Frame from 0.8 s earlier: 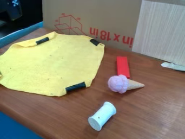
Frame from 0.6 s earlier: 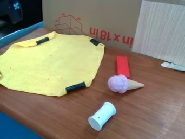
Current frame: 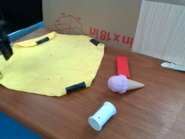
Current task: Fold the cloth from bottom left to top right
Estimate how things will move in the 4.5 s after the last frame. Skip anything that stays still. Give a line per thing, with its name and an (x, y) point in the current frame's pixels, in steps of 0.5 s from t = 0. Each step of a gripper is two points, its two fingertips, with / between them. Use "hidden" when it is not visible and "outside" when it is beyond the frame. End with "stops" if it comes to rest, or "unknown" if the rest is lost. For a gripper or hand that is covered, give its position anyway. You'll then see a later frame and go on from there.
yellow cloth with black tape: (53, 64) (53, 64) (53, 64) (51, 65) (46, 67) (48, 66) (54, 63) (58, 59) (63, 57) (68, 55)
black robot gripper: (7, 60)/(0, 65) (3, 68)/(0, 73) (1, 73)/(0, 79) (0, 76)/(0, 79) outside outside (26, 45)/(24, 45) (50, 38)/(46, 38) (68, 35)/(62, 35) (87, 31)/(79, 33)

